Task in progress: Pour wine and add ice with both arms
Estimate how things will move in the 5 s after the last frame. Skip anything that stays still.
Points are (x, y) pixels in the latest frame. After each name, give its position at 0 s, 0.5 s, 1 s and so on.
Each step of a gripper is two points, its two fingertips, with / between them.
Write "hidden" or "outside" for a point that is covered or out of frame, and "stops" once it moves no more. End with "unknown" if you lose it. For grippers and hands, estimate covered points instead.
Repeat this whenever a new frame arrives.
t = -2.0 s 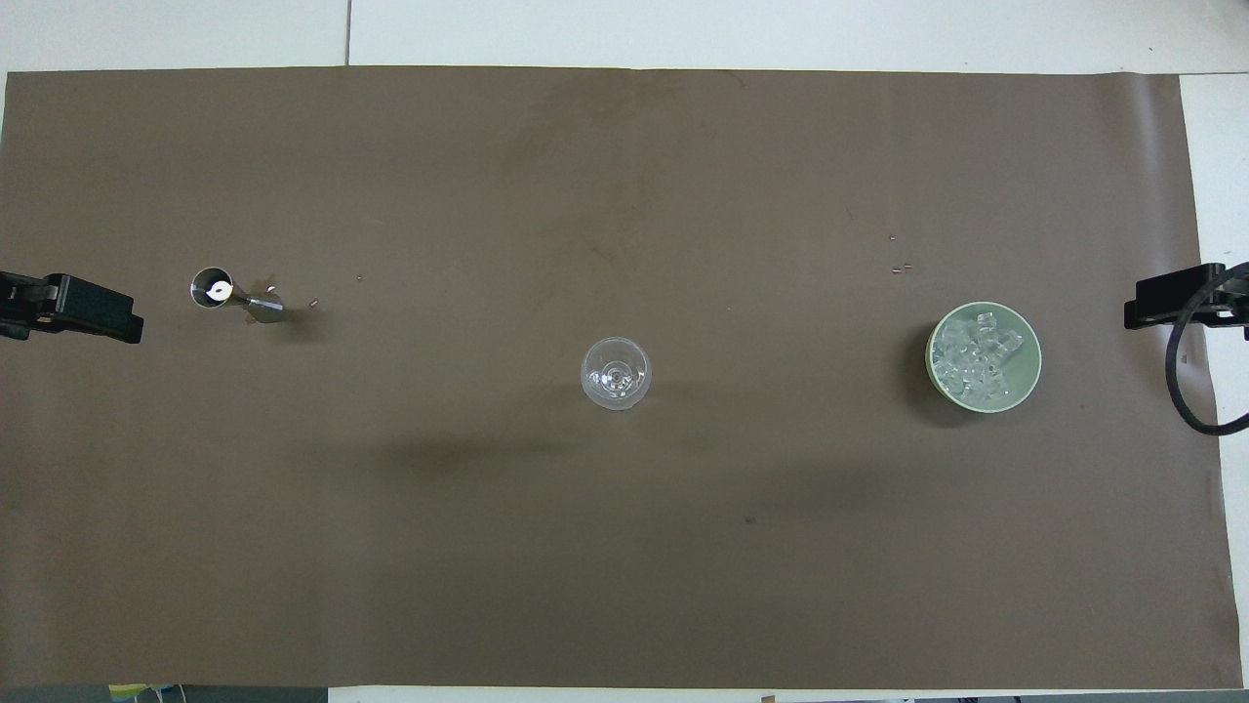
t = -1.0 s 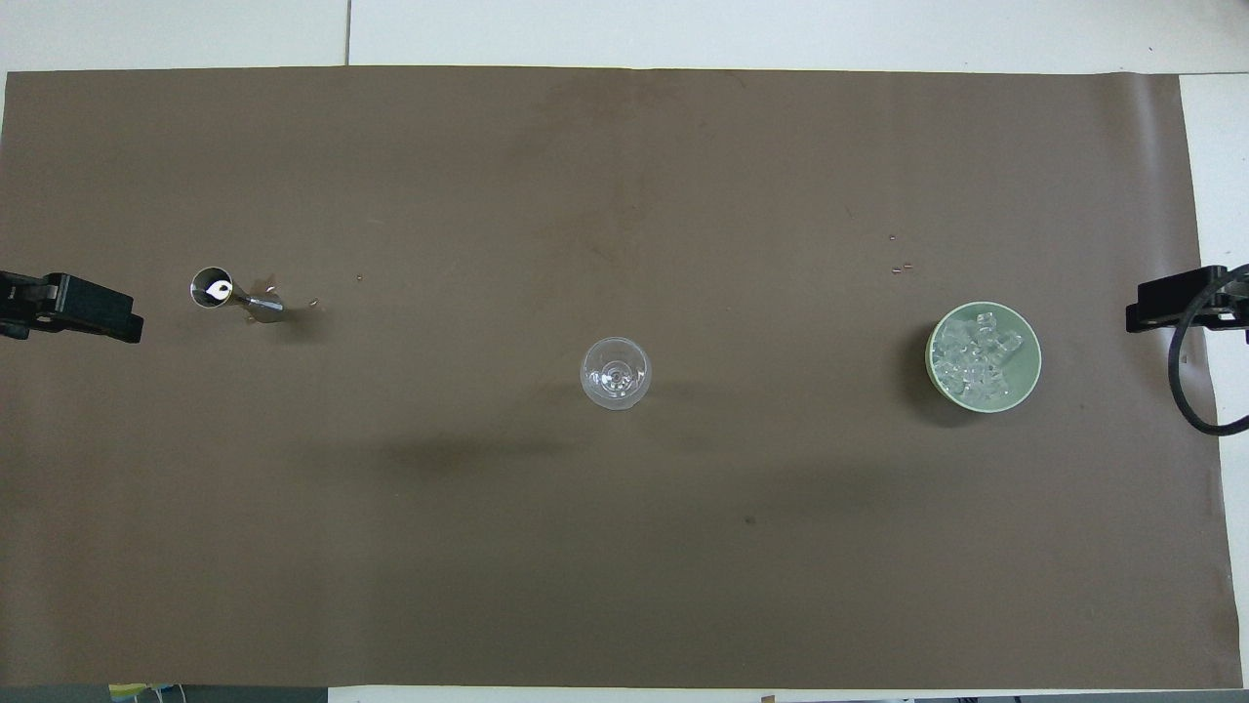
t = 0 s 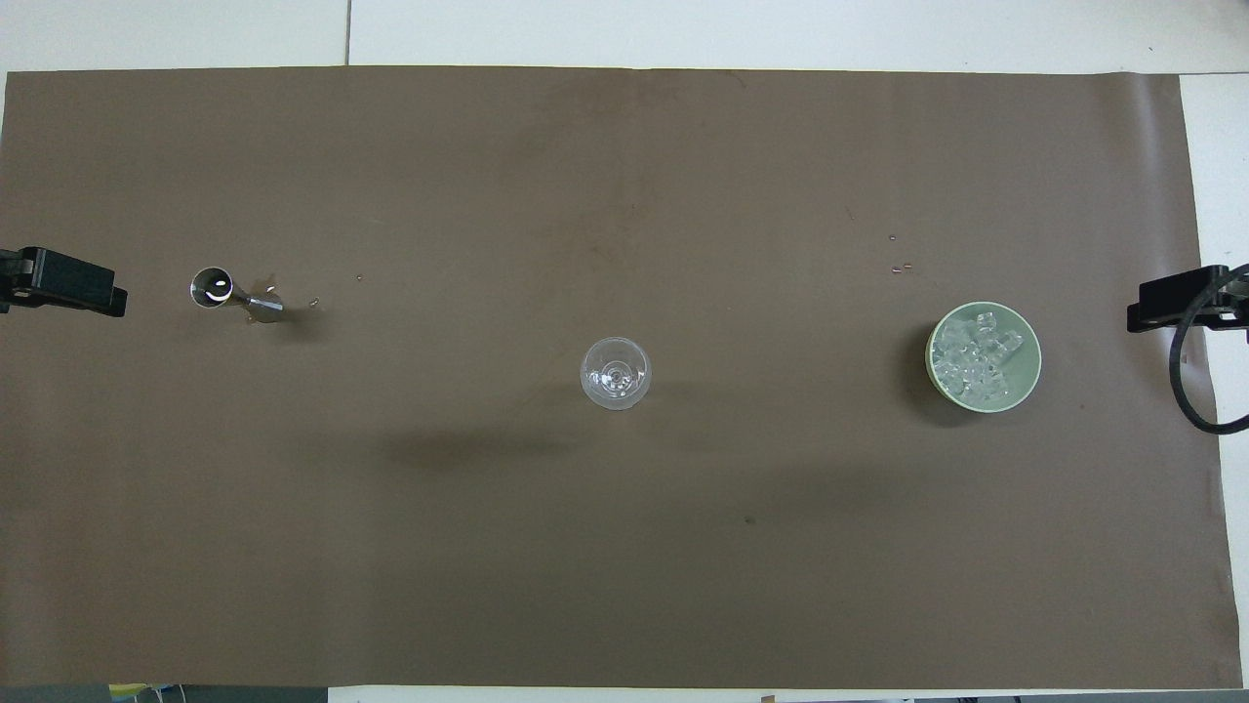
robot's left gripper: (114, 304)/(5, 301) (120, 311)/(13, 309) (122, 298)/(16, 296) (139, 241)/(45, 245) (155, 202)/(83, 243) (163, 208)/(128, 276) (162, 251)/(150, 320) (183, 258)/(185, 327) (201, 268)/(213, 334) (215, 271)/(235, 337) (236, 270)/(263, 333)
robot's right gripper: outside/(1138, 317) (1247, 339)/(1133, 328) (1245, 341)/(1132, 330) (1247, 343)/(1134, 333) (1175, 344)/(1075, 336) (1089, 361)/(1006, 364) (1057, 348)/(981, 350) stops

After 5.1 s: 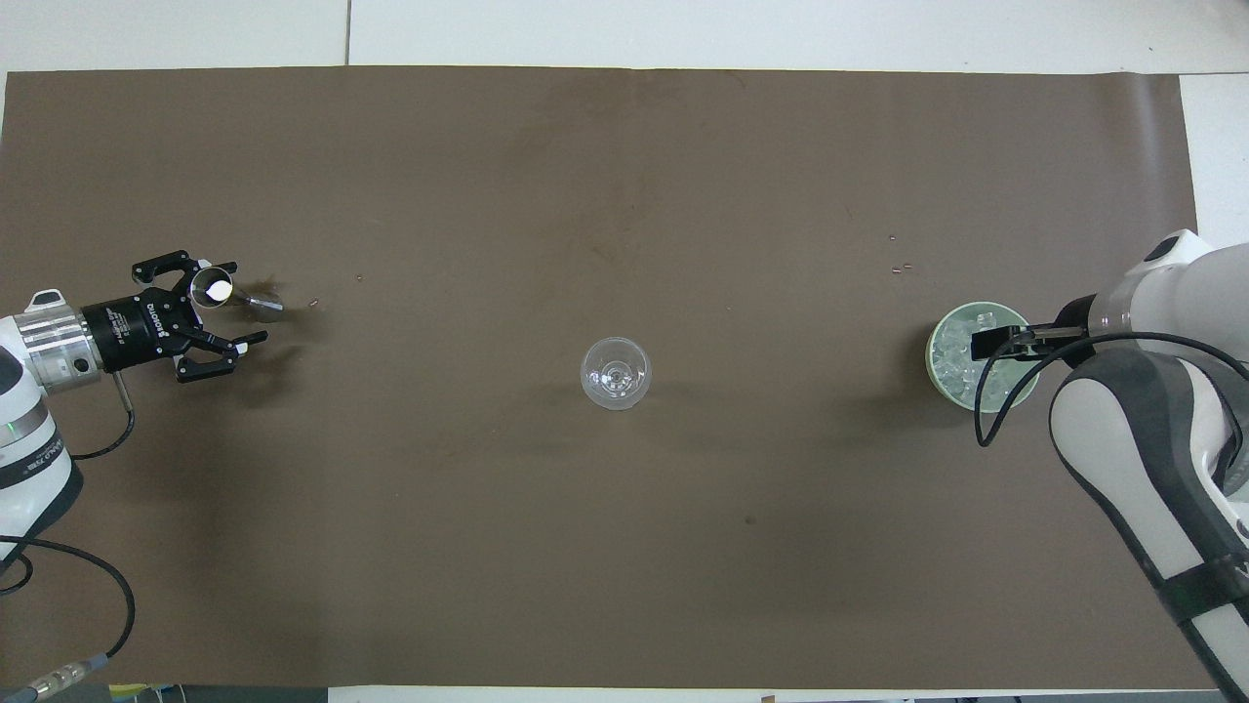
metal jigger: (234, 295) (234, 295) (235, 293) (228, 284) (234, 265) (291, 253) (415, 278) (527, 315) (555, 336) (567, 346) (572, 357)
robot's left gripper: (234, 268)/(263, 330) (232, 270)/(263, 331) (247, 282)/(258, 303) (240, 275)/(249, 290) (229, 254)/(239, 270) (305, 241)/(313, 260) (435, 266)/(440, 286) (513, 309)/(516, 330) (533, 321)/(534, 342) (543, 325)/(542, 346) (549, 333)/(546, 352)
robot's right gripper: (1053, 347)/(977, 349) (1042, 351)/(968, 352) (1021, 350)/(962, 355) (1010, 350)/(960, 354) (1001, 355)/(957, 359) (997, 361)/(953, 365) (995, 362)/(953, 366) (982, 364)/(962, 366) stops

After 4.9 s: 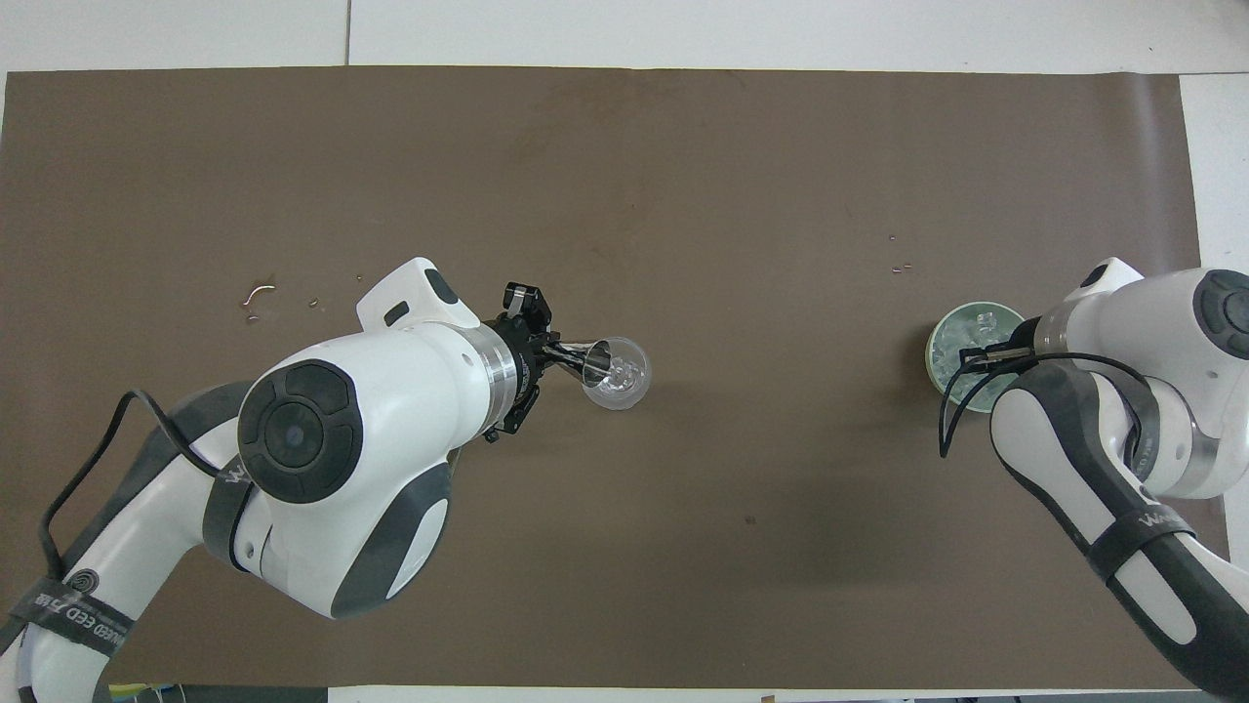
metal jigger: (572, 357) (572, 356) (576, 351) (576, 343) (575, 343) (581, 351) (551, 319) (408, 245) (270, 215) (188, 203) (216, 225)
clear ice cube: (964, 361) (975, 349) (994, 334) (1022, 334) (1000, 330) (941, 323) hidden hidden hidden hidden hidden
robot's left gripper: (550, 333)/(547, 353) (545, 325)/(540, 344) (553, 320)/(544, 338) (562, 323)/(551, 340) (563, 322)/(551, 338) (557, 319)/(548, 337) (531, 295)/(529, 316) (395, 234)/(400, 255) (247, 204)/(256, 223) (197, 199)/(207, 215) (227, 217)/(236, 232)
robot's right gripper: (985, 361)/(965, 363) (998, 348)/(977, 350) (1015, 334)/(993, 336) (1052, 329)/(1028, 332) (1034, 322)/(1008, 324) (969, 320)/(943, 320) (850, 328)/(823, 326) (705, 340)/(678, 336) (638, 326)/(612, 323) (616, 351)/(591, 350) (621, 358)/(596, 357)

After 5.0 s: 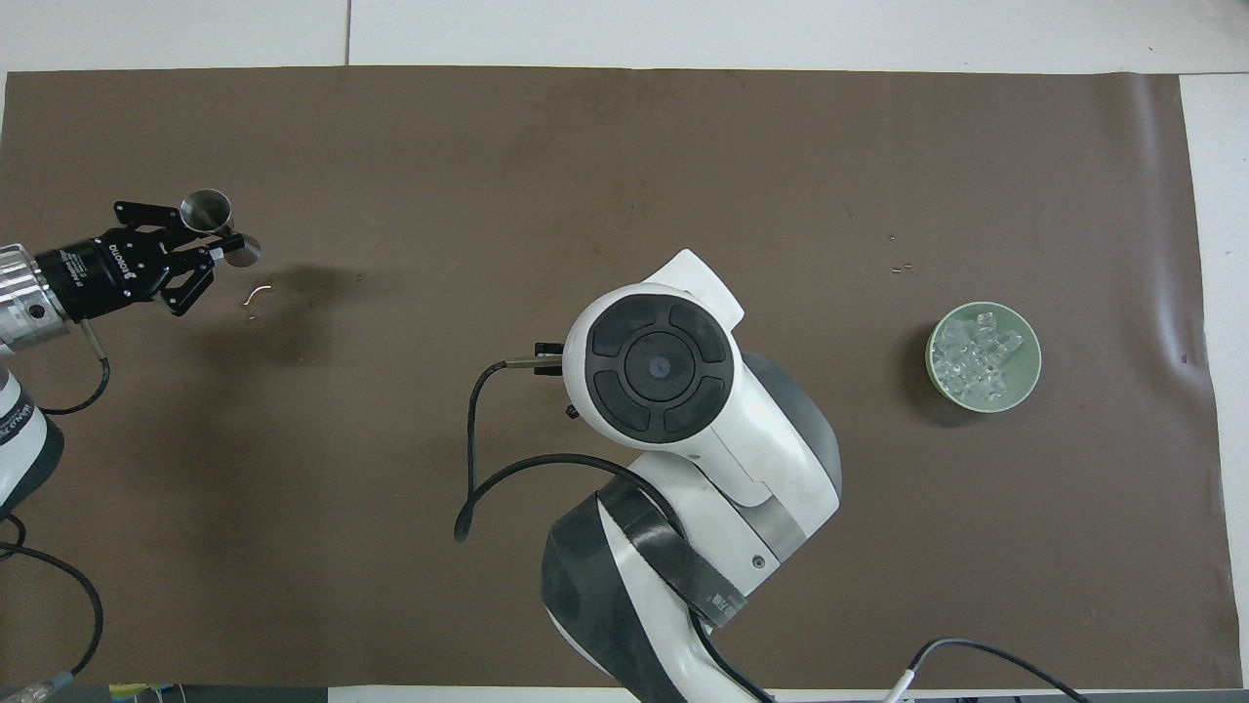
metal jigger: (219, 227) (229, 282) (248, 298) (255, 309) stops
robot's left gripper: (229, 222)/(238, 237) (237, 277)/(247, 290) (255, 288)/(265, 301) (263, 300)/(273, 313) (239, 287)/(272, 329) (209, 311)/(243, 375) (138, 306)/(134, 378) (121, 265)/(74, 328) (143, 259)/(66, 296) (166, 264)/(72, 284) (119, 292)/(15, 302)
robot's right gripper: (621, 358)/(596, 357) (628, 359)/(593, 358) (704, 324)/(662, 322) (981, 271)/(910, 272) (1124, 284)/(1016, 276) (1206, 333)/(1088, 324) (1242, 336)/(1125, 328) (1224, 333)/(1114, 324) (1226, 328)/(1115, 319) (1246, 326)/(1134, 316) outside/(1163, 313)

